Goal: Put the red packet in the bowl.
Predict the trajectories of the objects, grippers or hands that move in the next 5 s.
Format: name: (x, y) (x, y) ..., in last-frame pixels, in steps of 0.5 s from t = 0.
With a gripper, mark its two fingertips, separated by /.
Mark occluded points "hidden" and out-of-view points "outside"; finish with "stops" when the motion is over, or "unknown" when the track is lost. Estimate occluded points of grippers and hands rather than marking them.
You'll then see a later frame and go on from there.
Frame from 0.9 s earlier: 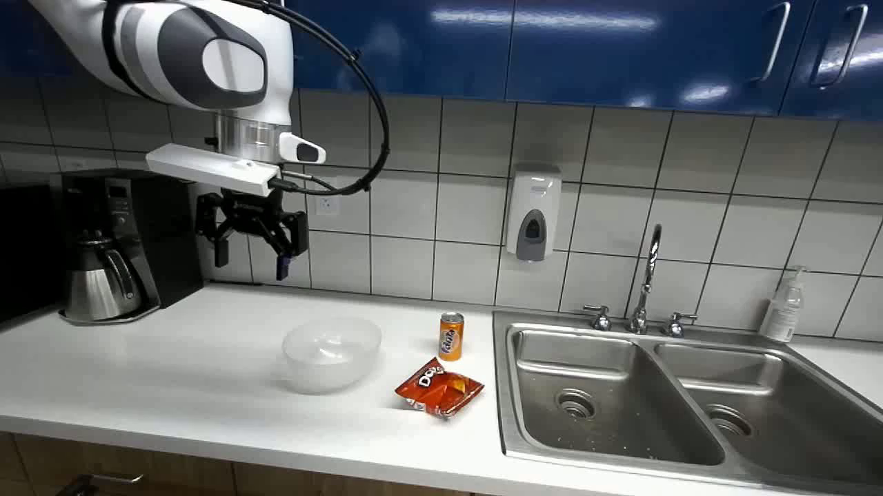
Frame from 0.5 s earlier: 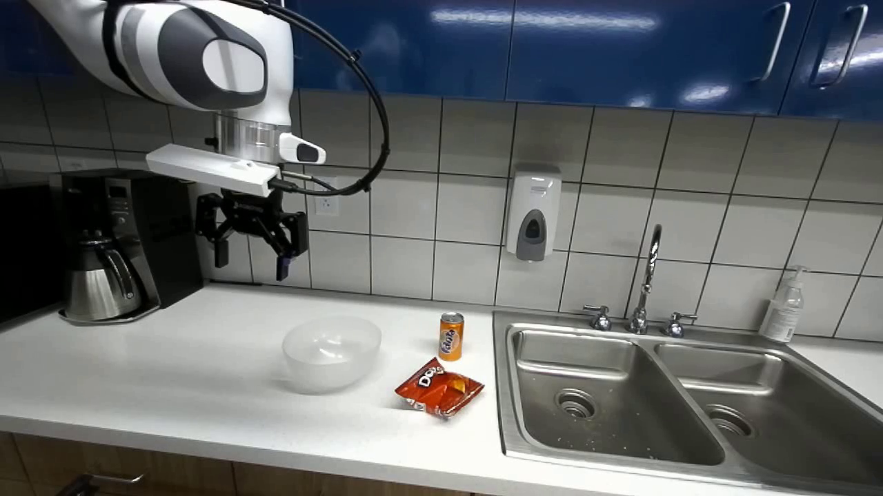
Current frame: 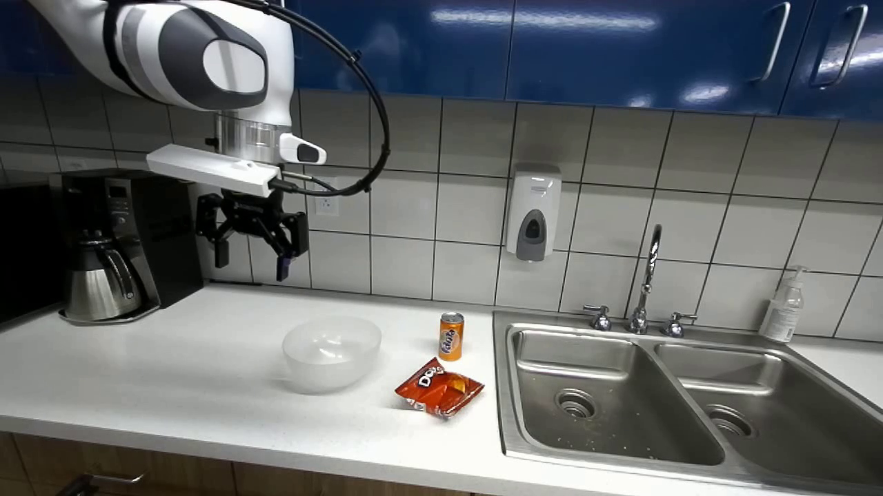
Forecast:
gripper: (282, 278)/(224, 267) (294, 292)/(240, 279) (326, 319)/(286, 298) (363, 326)/(335, 301) (400, 338)/(380, 311) (426, 353)/(415, 323) (438, 371)/(431, 341) (444, 385)/(440, 355) (446, 391)/(442, 366) (444, 384)/(442, 377) (438, 377)/(438, 377)

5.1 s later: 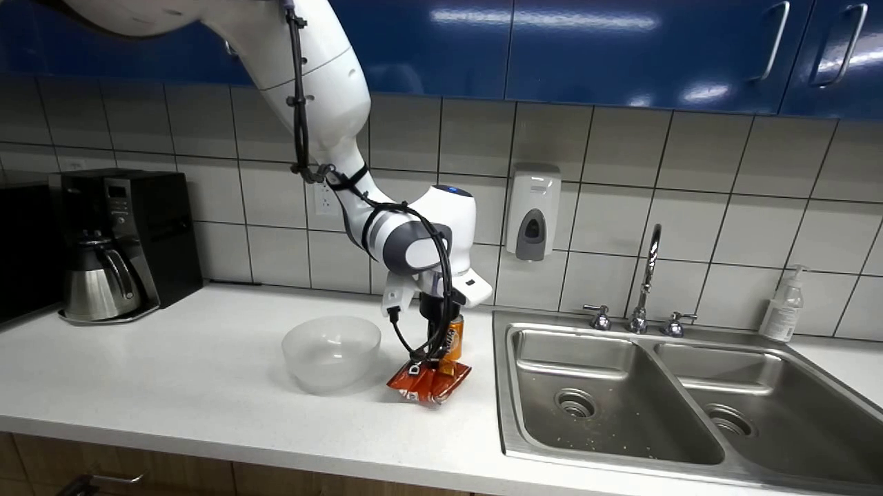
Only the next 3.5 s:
red Doritos packet: (429, 379) (417, 341) (383, 317) (342, 316) (327, 337) (323, 350) (320, 353) (318, 357)
gripper: (434, 370)/(434, 370) (422, 333)/(421, 332) (390, 307)/(390, 306) (344, 305)/(343, 305) (331, 327)/(331, 327) (328, 351)/(325, 344) (331, 350)/(321, 327) (317, 344)/(295, 319)

